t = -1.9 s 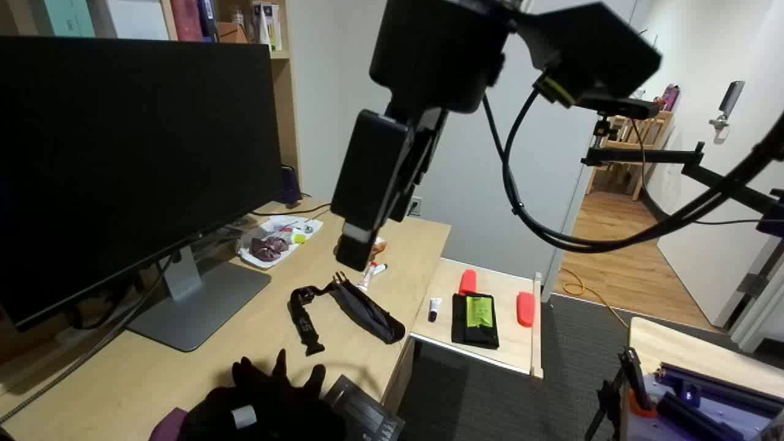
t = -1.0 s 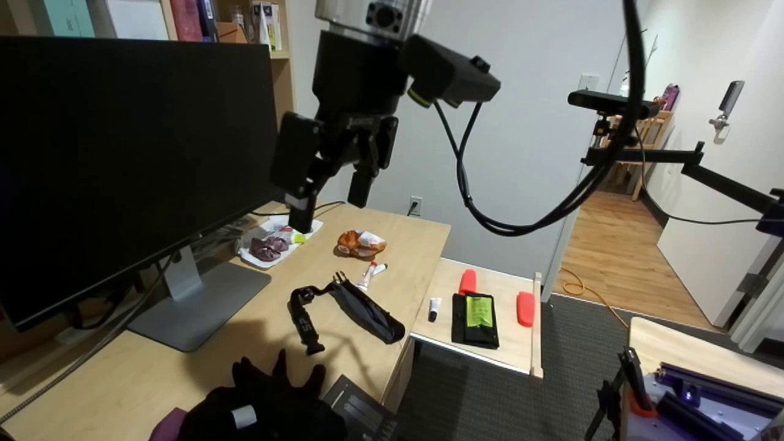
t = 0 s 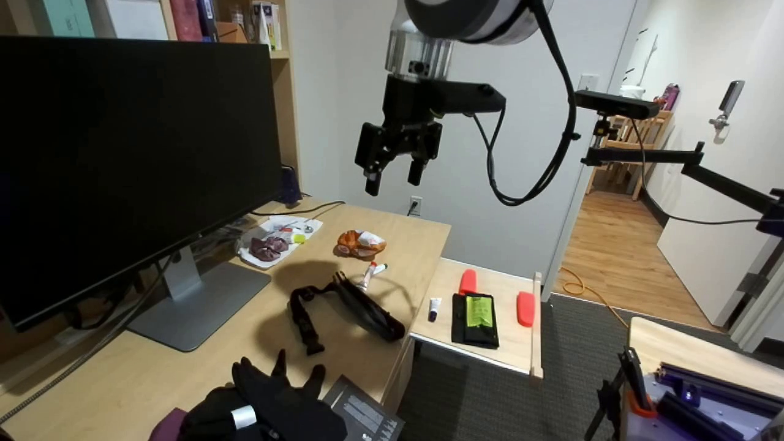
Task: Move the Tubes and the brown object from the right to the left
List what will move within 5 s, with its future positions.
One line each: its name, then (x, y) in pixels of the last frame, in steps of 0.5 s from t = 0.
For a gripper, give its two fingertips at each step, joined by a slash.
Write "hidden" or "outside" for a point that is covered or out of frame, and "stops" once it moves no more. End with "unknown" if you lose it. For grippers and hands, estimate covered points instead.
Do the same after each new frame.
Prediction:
gripper: (412, 184)/(373, 193) (414, 184)/(376, 194) (428, 178)/(402, 189) (424, 195)/(400, 207) (414, 193)/(391, 205) (402, 220)/(377, 233) (397, 240)/(366, 250) (397, 241)/(363, 247) (395, 263)/(359, 264) (394, 274)/(361, 268) (395, 271)/(364, 263)

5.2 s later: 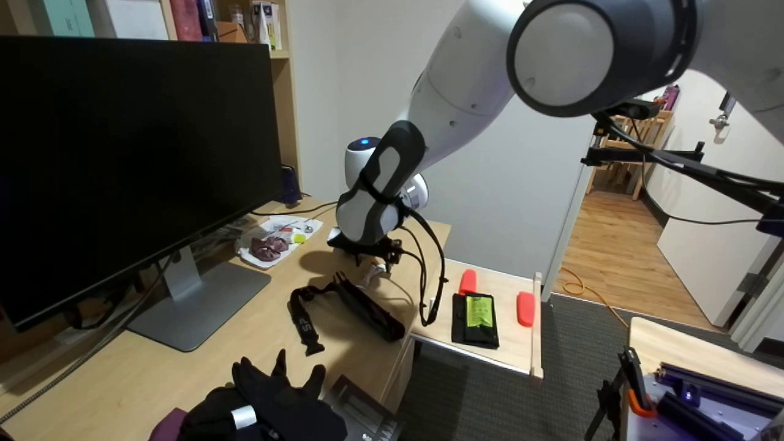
small white and pink tube: (371, 273) (368, 271) (365, 268) (350, 258) (335, 272) (317, 278) (286, 300) (246, 339) stops
gripper: (389, 270)/(361, 264) (379, 271)/(367, 269) (373, 263)/(366, 261) (357, 249)/(349, 248) (336, 269)/(328, 269) (335, 268)/(326, 268) (276, 283)/(267, 285) (240, 328)/(229, 333) (246, 323)/(237, 329) (249, 334)/(241, 340) (248, 322)/(231, 335)

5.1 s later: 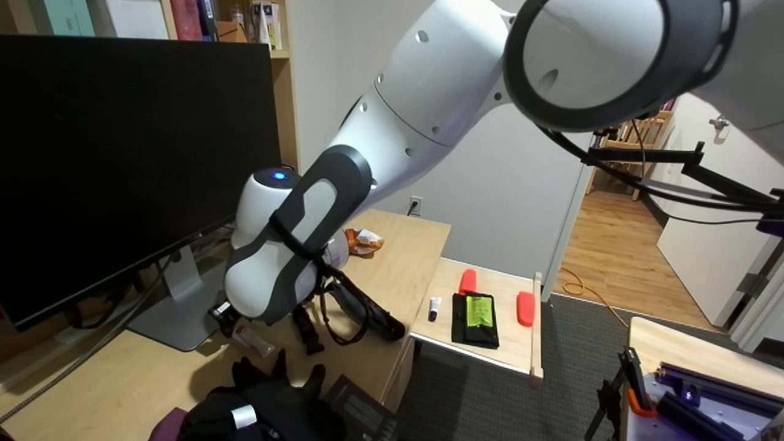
gripper: (248, 318)/(228, 333) (249, 282)/(211, 304) (285, 263)/(250, 285) (315, 222)/(285, 243) (339, 198)/(312, 217) (361, 199)/(335, 216) (372, 209)/(352, 224) (373, 225)/(356, 241) (371, 226)/(355, 242) (376, 224)/(359, 240) (369, 241)/(352, 256)

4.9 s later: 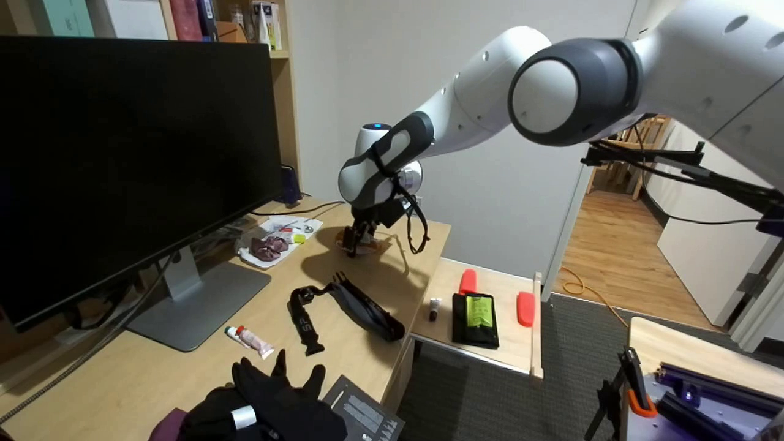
brown plush toy: (360, 243) (353, 241) (345, 241) (320, 236) (292, 231) (276, 235) (260, 239) (214, 263) (179, 286) (196, 310) (204, 354)
gripper: (370, 240)/(353, 256) (364, 243)/(352, 254) (356, 247)/(352, 251) (326, 244)/(324, 245) (300, 239)/(298, 240) (302, 241)/(300, 242) (283, 241)/(282, 243) (230, 275)/(228, 278) (195, 295)/(193, 299) (214, 312)/(212, 316) (222, 361)/(220, 366)

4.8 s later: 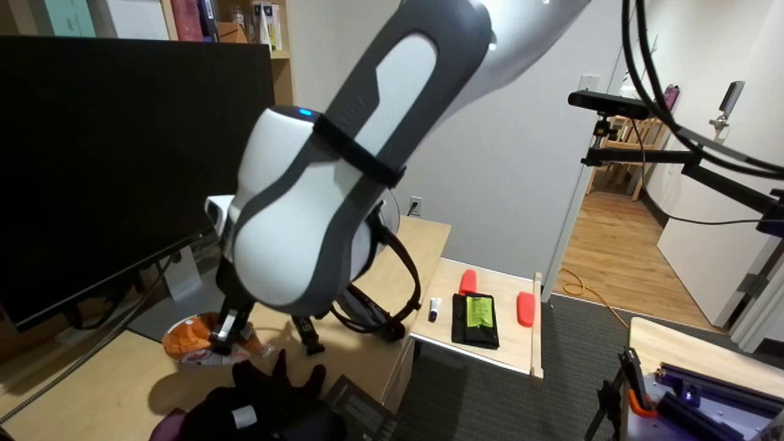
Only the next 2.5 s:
brown plush toy: (211, 339) (195, 376) (158, 403) (87, 412) (93, 398) (93, 398)
gripper: (225, 345)/(223, 350) (216, 383)/(212, 389) (202, 380)/(183, 413) (195, 361)/(154, 420) (225, 339)/(192, 392) (283, 282)/(263, 318)

